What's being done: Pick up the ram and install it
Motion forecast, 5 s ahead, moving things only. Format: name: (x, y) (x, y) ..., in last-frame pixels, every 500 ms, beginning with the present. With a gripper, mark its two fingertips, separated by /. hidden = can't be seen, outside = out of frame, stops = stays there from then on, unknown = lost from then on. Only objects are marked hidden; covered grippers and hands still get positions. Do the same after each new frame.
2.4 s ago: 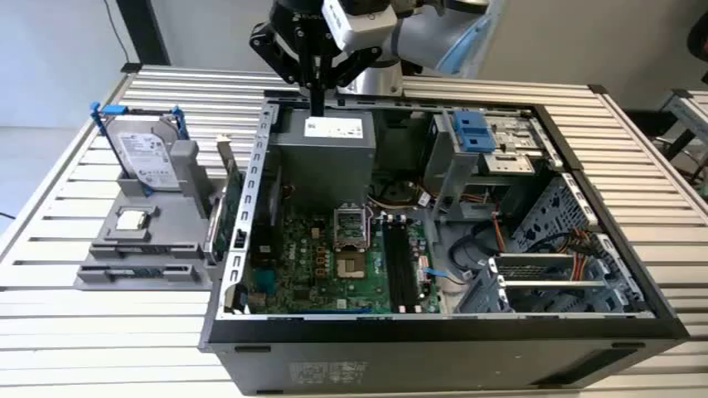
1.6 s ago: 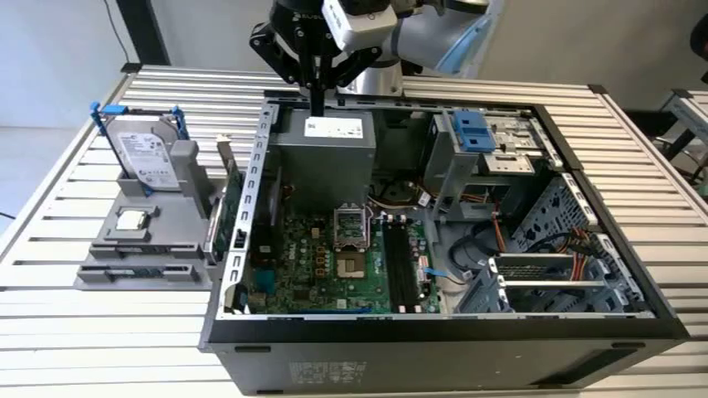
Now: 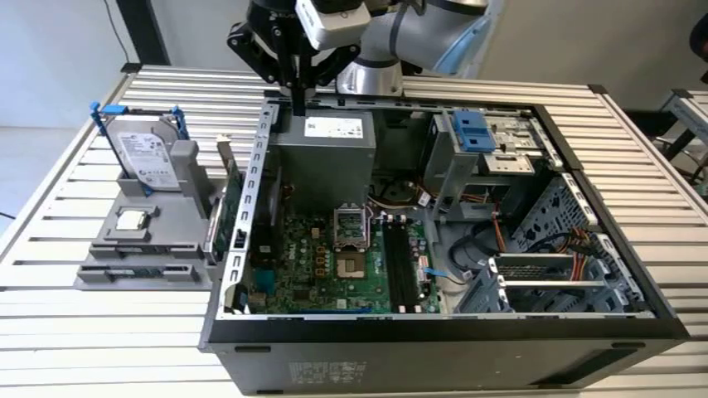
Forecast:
gripper: (302, 111)/(302, 111) (292, 110)/(292, 110) (283, 110)/(283, 110) (281, 110)/(281, 110) (279, 110)/(279, 110) (274, 110)/(274, 110) (266, 110)/(266, 110) (258, 110)/(258, 110) (249, 109)/(249, 109) (240, 109)/(240, 109) (231, 109)/(231, 109)

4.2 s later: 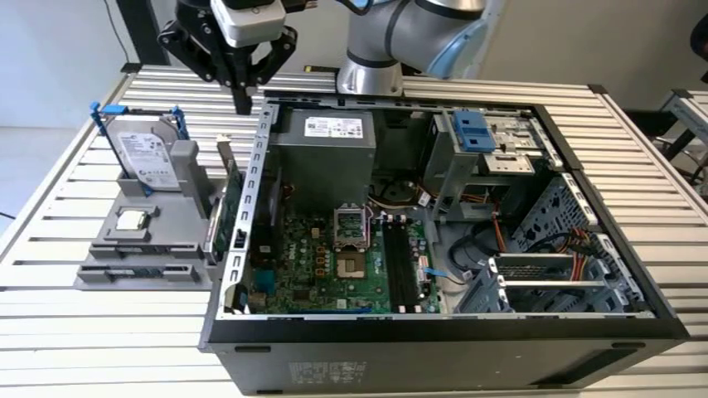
gripper: (245, 109)/(245, 109) (236, 109)/(236, 109) (227, 109)/(227, 109) (219, 109)/(219, 109) (211, 109)/(211, 109) (202, 108)/(202, 108) (194, 108)/(194, 108) (187, 108)/(187, 108) (179, 108)/(179, 108) (172, 108)/(172, 108) (165, 108)/(165, 108)

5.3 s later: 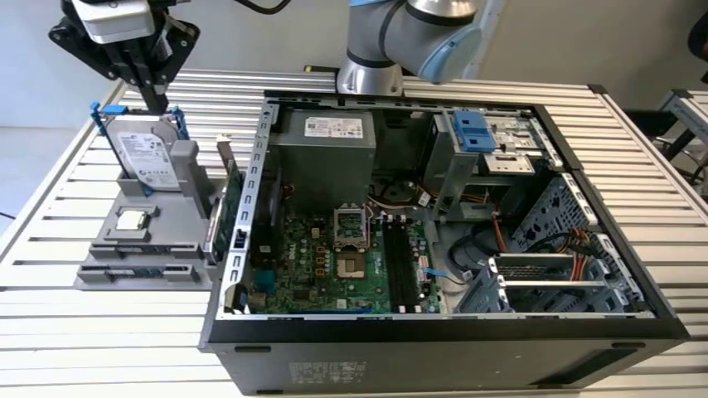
gripper: (161, 107)/(161, 107) (155, 107)/(155, 107) (149, 107)/(149, 107) (143, 107)/(143, 107) (136, 107)/(136, 107) (128, 106)/(128, 106) (118, 106)/(118, 106) (111, 106)/(111, 106) (105, 106)/(105, 106) stops

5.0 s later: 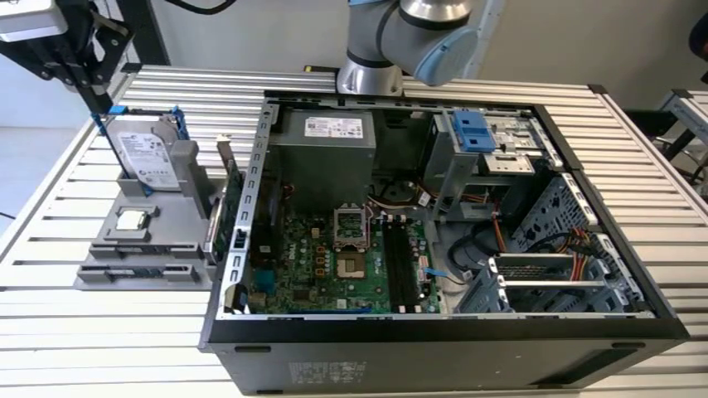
gripper: (104, 107)/(104, 107) (101, 111)/(101, 111) (98, 116)/(98, 116) (94, 122)/(94, 122) (91, 127)/(91, 127) (87, 133)/(87, 133) (84, 138)/(84, 138) (79, 145)/(79, 145) (75, 150)/(75, 150) (71, 155)/(71, 155) (68, 160)/(68, 160)

